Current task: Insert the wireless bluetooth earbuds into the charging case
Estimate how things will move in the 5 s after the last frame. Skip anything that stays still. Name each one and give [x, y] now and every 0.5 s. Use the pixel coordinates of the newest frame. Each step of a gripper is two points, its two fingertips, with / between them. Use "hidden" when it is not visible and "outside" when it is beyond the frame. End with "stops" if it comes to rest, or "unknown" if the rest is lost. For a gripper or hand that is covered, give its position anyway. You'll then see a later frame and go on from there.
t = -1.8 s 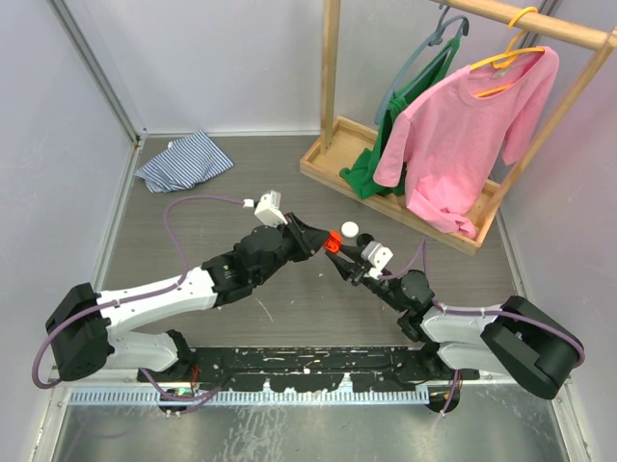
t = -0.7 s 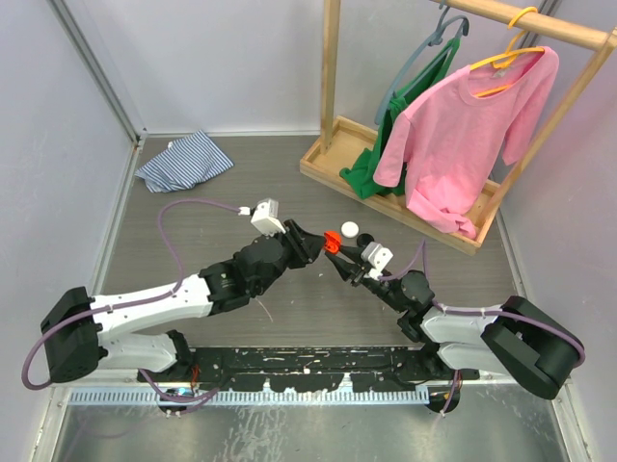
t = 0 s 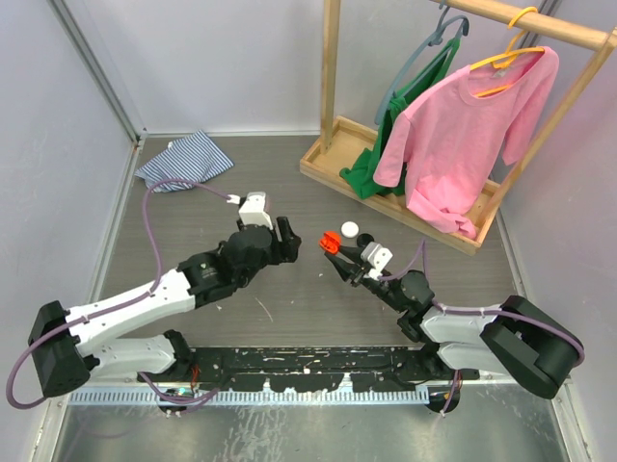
robot's left gripper: [275, 237]/[298, 237] [257, 231]/[280, 236] [254, 234]/[272, 245] [260, 228]/[271, 238] [263, 232]/[272, 241] [267, 235]/[274, 241] [269, 235]/[273, 240] [266, 239]/[269, 242] [260, 228]/[264, 230] [266, 222]/[270, 223] [286, 226]/[291, 228]

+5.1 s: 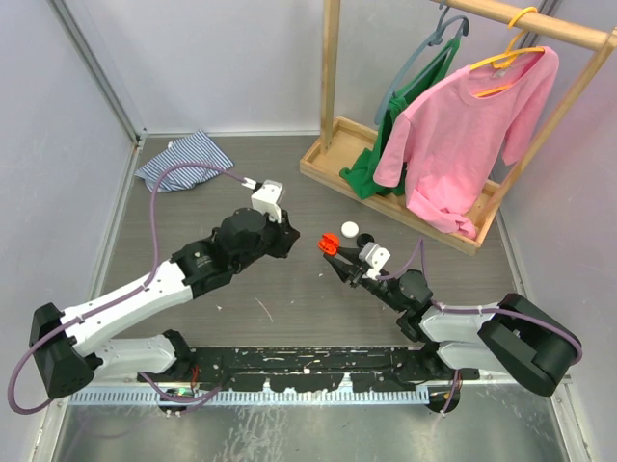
orange charging case: [329, 244] [329, 244] [330, 244] [330, 244] [330, 244] [330, 244] [330, 244] [328, 245] [321, 252] [316, 260] [314, 264]
robot's left gripper: [293, 231]/[298, 232] [315, 235]/[319, 237] [328, 239]/[332, 241] [330, 241]/[334, 244] [329, 241]/[334, 244] [332, 242]/[337, 245] [327, 238]/[340, 246] [312, 232]/[332, 247] [295, 229]/[314, 238] [306, 247]/[319, 251] [315, 253]/[323, 255]
robot's right gripper: [325, 253]/[331, 246] [325, 253]/[330, 246] [325, 253]/[330, 246] [325, 253]/[330, 246] [325, 253]/[330, 246] [325, 253]/[331, 246] [325, 253]/[330, 246] [323, 255]/[329, 247] [318, 263]/[323, 254] [314, 269]/[318, 260] [312, 272]/[315, 262]

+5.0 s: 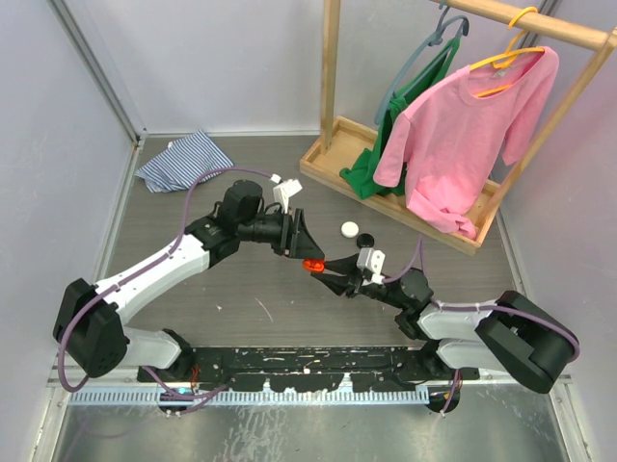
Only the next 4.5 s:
orange charging case: [313, 265] [310, 266] [309, 264] [315, 254] [343, 255] [376, 249] [378, 250] stops
robot's left gripper: [315, 252]/[324, 255] [315, 252]/[322, 255] [304, 251]/[313, 256] [240, 232]/[266, 243] [189, 232]/[227, 243] [170, 234]/[210, 241] [165, 235]/[206, 239] [164, 235]/[205, 239] [156, 237]/[197, 240] [146, 239]/[187, 240]
robot's right gripper: [311, 272]/[315, 263] [309, 273]/[312, 263] [308, 270]/[311, 261] [313, 262]/[318, 255] [341, 262]/[347, 260] [375, 255]/[382, 257] [374, 254]/[379, 257] [374, 253]/[386, 260] [384, 252]/[408, 263] [419, 226]/[453, 236]

